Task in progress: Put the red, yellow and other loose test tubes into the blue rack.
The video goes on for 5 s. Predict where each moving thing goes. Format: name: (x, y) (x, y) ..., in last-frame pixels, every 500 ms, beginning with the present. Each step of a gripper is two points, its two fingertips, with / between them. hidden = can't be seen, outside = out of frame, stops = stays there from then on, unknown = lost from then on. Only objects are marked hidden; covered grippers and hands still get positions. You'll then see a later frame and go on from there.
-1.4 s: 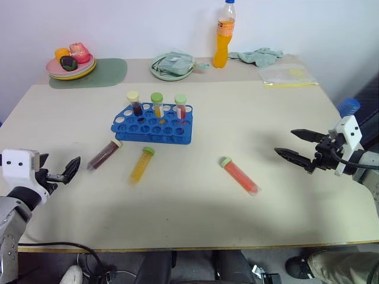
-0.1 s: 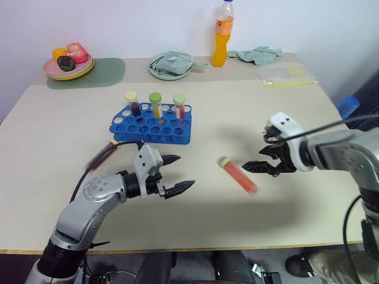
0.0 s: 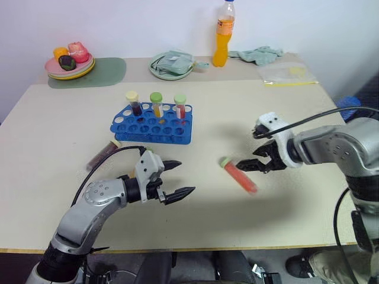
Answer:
red test tube with green cap: (240, 176) (220, 149) (199, 122) (174, 107) (166, 114) (166, 116) (169, 122) (170, 124) (170, 124) (171, 124) (174, 124)
yellow test tube with green cap: (142, 166) (139, 166) (137, 166) (136, 166) (134, 167) (134, 167) (134, 167) (134, 167) (133, 167) (136, 157) (146, 131)
dark brown test tube with cream cap: (104, 155) hidden hidden (98, 156) (95, 157) (95, 157) hidden (95, 157) (95, 157) (96, 157) (99, 156)
left gripper: (182, 163)/(195, 188) (162, 153)/(178, 173) (141, 144)/(160, 158) (117, 135)/(140, 144) (114, 139)/(138, 148) (116, 139)/(139, 148) (117, 141)/(135, 145) (124, 152)/(140, 157) (129, 160)/(141, 167) (132, 151)/(142, 156) (140, 126)/(151, 129)
right gripper: (252, 153)/(236, 166) (229, 132)/(214, 142) (206, 110)/(193, 118) (179, 97)/(167, 102) (170, 106)/(159, 111) (172, 106)/(161, 114) (189, 102)/(175, 122) (195, 123)/(185, 152) (193, 140)/(186, 170) (193, 142)/(185, 171) (195, 143)/(184, 168)

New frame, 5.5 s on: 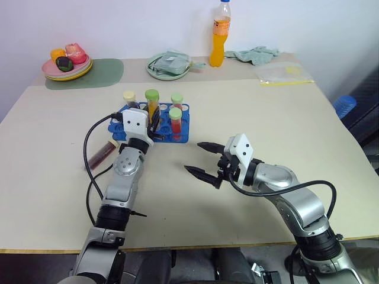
yellow test tube with green cap: (153, 111) (153, 110) (153, 111) (152, 111) (151, 116) (150, 123) (148, 123) (146, 124) (149, 123) stops
dark brown test tube with cream cap: (101, 156) (101, 156) (101, 156) (101, 156) (101, 156) (100, 156) (94, 156) (88, 156) (81, 136) (99, 127) (117, 118)
left gripper: (147, 105)/(159, 106) (146, 105)/(158, 106) (146, 105)/(158, 106) (146, 107)/(158, 109) (132, 106)/(152, 107) (90, 87)/(123, 90) (87, 112)/(111, 116) (84, 137)/(99, 141) (78, 132)/(89, 135) (95, 121)/(106, 123) (112, 110)/(124, 110)
right gripper: (197, 144)/(184, 166) (196, 144)/(184, 166) (195, 144)/(182, 166) (195, 145)/(183, 167) (196, 144)/(183, 166) (197, 144)/(184, 166) (194, 149)/(184, 173) (192, 154)/(184, 181) (191, 156)/(183, 185) (191, 154)/(183, 181) (191, 152)/(182, 178)

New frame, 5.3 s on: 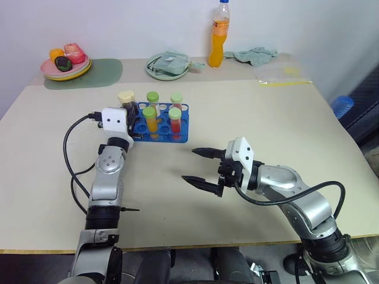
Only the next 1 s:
dark brown test tube with cream cap: (128, 112) (129, 117) (130, 121)
left gripper: (123, 104)/(134, 103) (101, 114)/(121, 117) (81, 135)/(106, 144)
right gripper: (191, 150)/(181, 176) (216, 137)/(204, 161) (264, 125)/(248, 144)

